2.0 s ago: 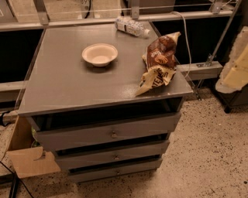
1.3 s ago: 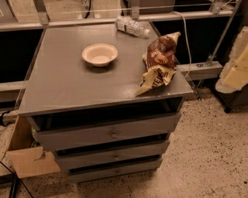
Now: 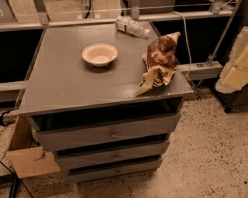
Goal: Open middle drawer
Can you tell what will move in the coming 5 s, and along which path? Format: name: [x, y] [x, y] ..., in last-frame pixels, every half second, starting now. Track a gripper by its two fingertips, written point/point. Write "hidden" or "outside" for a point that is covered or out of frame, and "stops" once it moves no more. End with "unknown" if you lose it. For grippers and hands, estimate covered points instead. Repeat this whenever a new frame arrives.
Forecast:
robot gripper: [244, 0]/[222, 90] [243, 0]/[222, 91] [213, 12]/[200, 108] [213, 12]/[200, 108] [212, 20]/[198, 117] [205, 35]/[196, 130] [192, 58]/[191, 150] [182, 86]/[186, 168] [177, 100]/[181, 174] [173, 100]/[177, 173] [163, 108]/[167, 178]

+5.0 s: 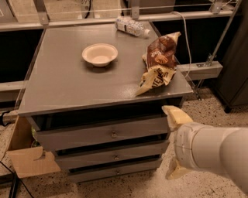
robot gripper: [163, 108]/[167, 178] [157, 125]/[159, 189] [153, 136]/[154, 195] [153, 136]/[155, 194] [153, 138]/[157, 192] [154, 137]/[157, 187] [155, 135]/[158, 182] [161, 140]/[163, 185] [161, 142]/[164, 186] [157, 144]/[160, 187] [152, 146]/[156, 188]

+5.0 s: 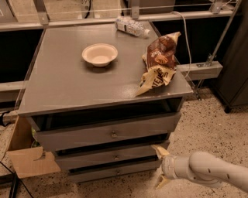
robot gripper: [152, 146]/[156, 188] [150, 145]/[155, 186] [148, 144]/[154, 184] [146, 141]/[152, 181] [144, 139]/[150, 176] [144, 138]/[149, 175] [143, 137]/[147, 172] [143, 137]/[147, 173] [142, 138]/[148, 175] [142, 138]/[148, 177] [143, 141]/[150, 180]

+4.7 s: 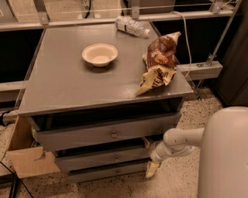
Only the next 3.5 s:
gray drawer with metal knob: [114, 154] [114, 156] [114, 158] [114, 159] [114, 160] [114, 161] [115, 163] [115, 164]
robot gripper: [142, 138]/[148, 177] [143, 142]/[151, 181] [144, 147]/[153, 186] [145, 149]/[156, 189] [146, 150]/[157, 192] [146, 153]/[159, 194] [147, 156]/[162, 196] [148, 159]/[163, 196]

